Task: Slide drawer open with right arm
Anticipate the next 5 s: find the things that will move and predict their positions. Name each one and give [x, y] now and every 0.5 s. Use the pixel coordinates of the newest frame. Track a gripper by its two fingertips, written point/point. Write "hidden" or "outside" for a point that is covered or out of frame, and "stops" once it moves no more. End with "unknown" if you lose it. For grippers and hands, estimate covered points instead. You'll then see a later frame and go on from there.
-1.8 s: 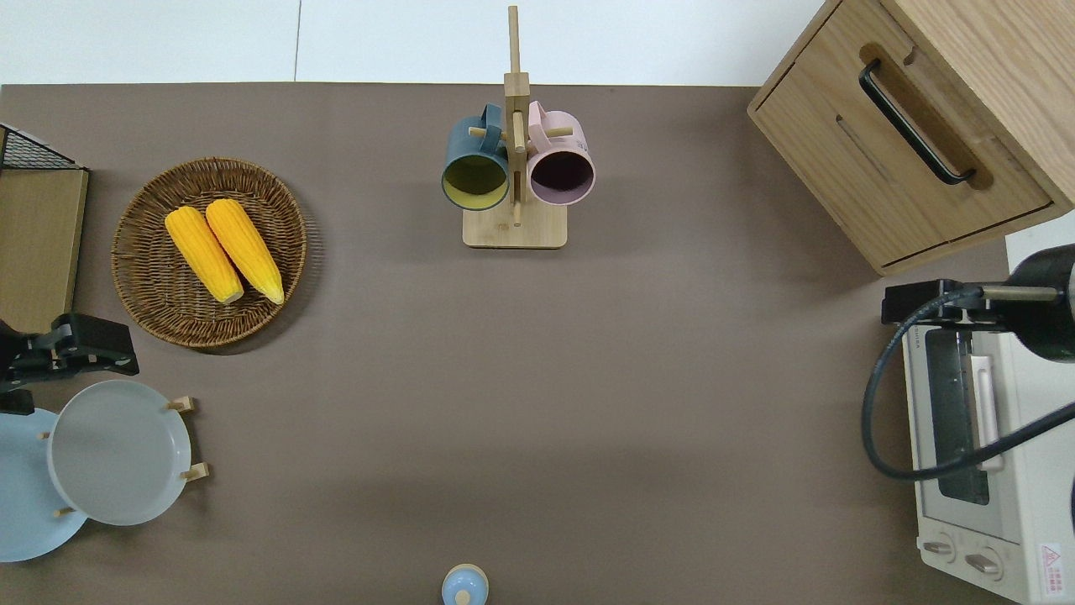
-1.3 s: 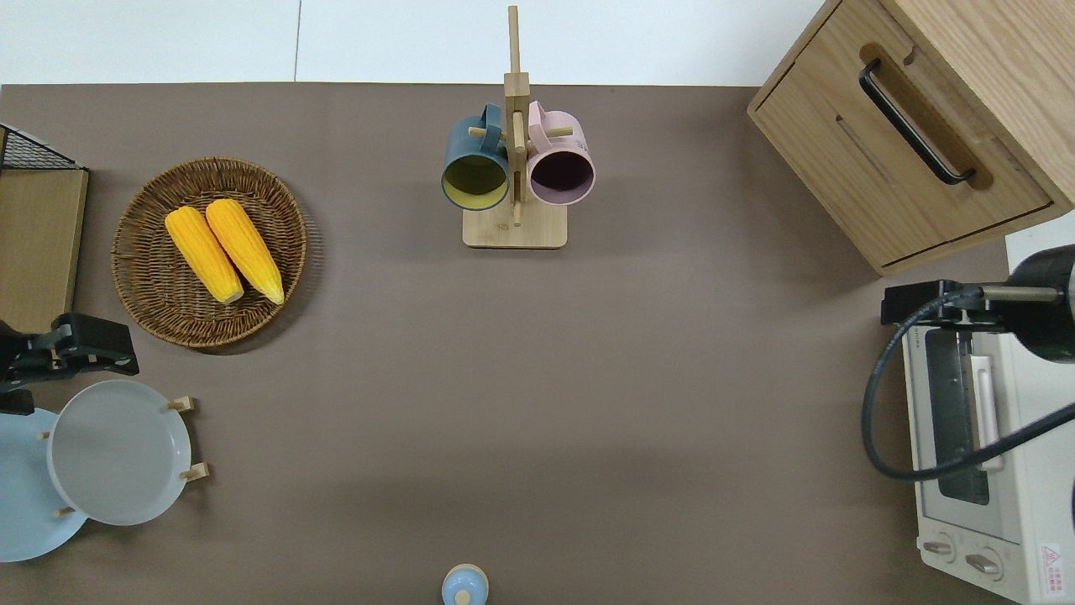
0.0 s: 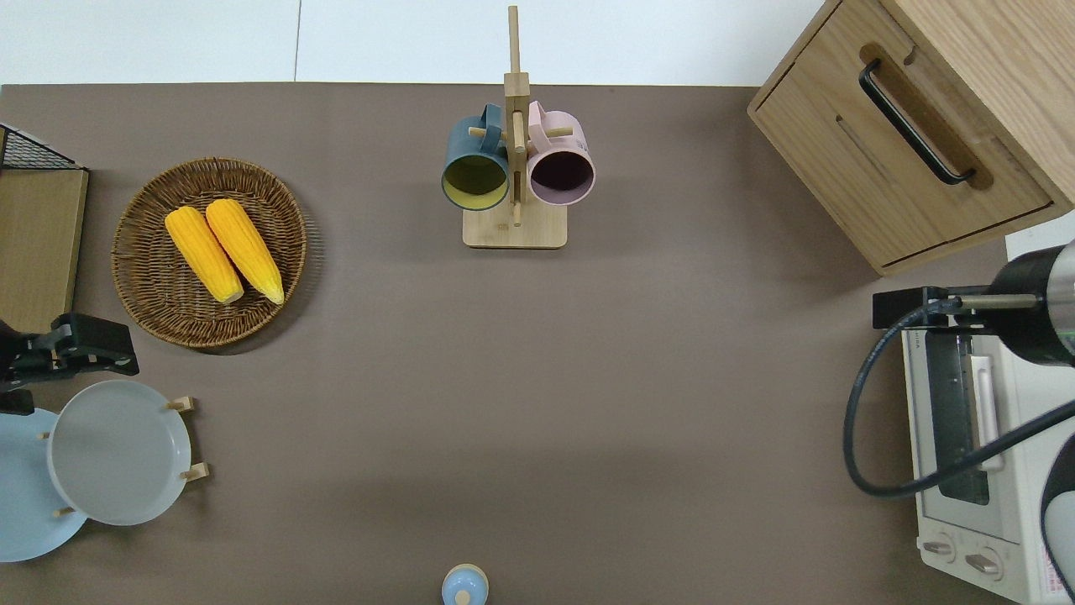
robot's right gripper: [984, 319]/[883, 315] [945, 313]/[843, 320] [939, 286]/[840, 312] [933, 250]/[850, 289] [904, 227]/[841, 268] [903, 198]/[852, 240] [925, 171]/[874, 212] [948, 151]/[893, 192] [964, 134]/[909, 175] [970, 126]/[919, 165] [968, 130]/[943, 149]

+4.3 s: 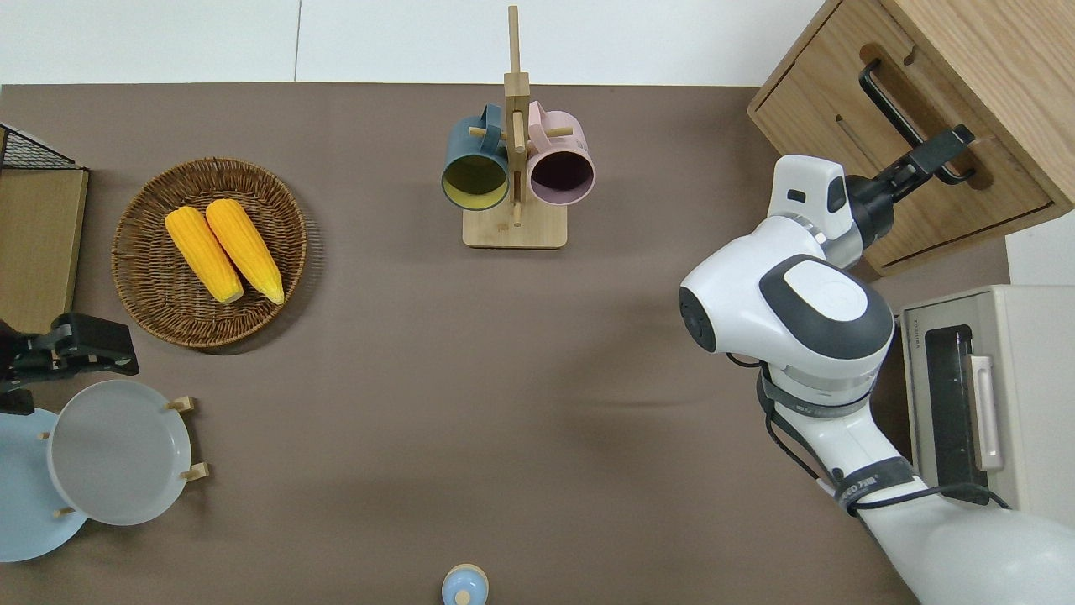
wooden drawer with black handle: [988, 84] [988, 84] [988, 84] [976, 90] [946, 109] [901, 142] [867, 166] [851, 177] [836, 187] stops
small green packet: hidden hidden hidden hidden [932, 143] [881, 181] [842, 209] [824, 223] [808, 235] stops
robot's right gripper: [970, 127]/[917, 168] [972, 127]/[934, 155] [955, 138]/[944, 146] [943, 147]/[931, 155] [905, 176]/[894, 183] [853, 216]/[843, 222] [804, 253]/[794, 259] [777, 274]/[767, 279] [766, 283]/[757, 289] [761, 285]/[726, 305] [750, 294]/[700, 322]

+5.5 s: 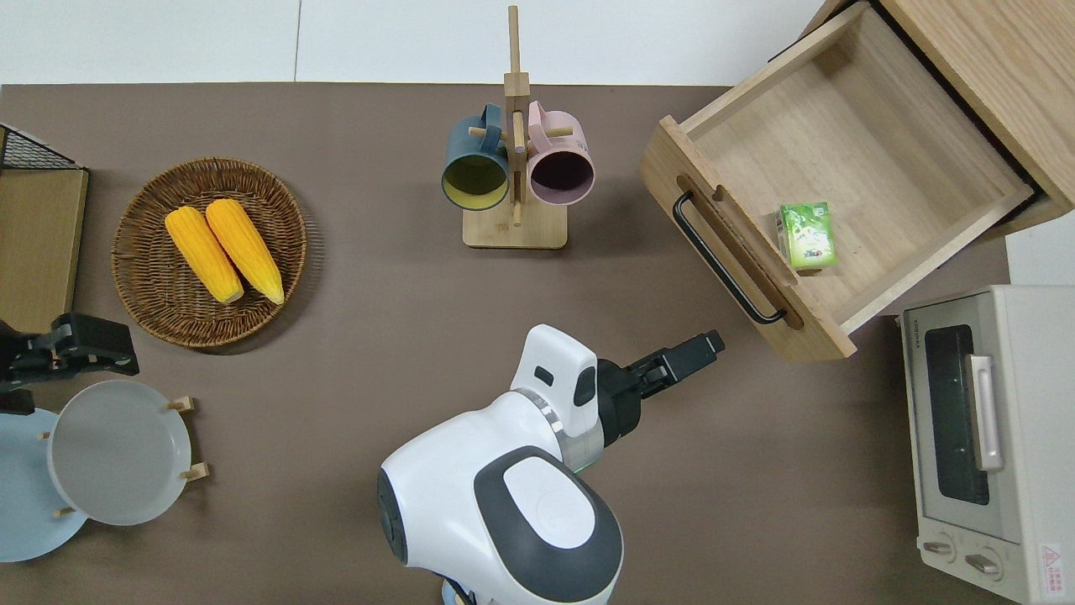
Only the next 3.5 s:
robot's right gripper: [719, 336]/[665, 361] [744, 369]/[663, 387] [800, 380]/[704, 381] [896, 365]/[797, 360] [964, 351]/[868, 342] [989, 335]/[895, 320] [977, 324]/[884, 309] [974, 317]/[880, 304]

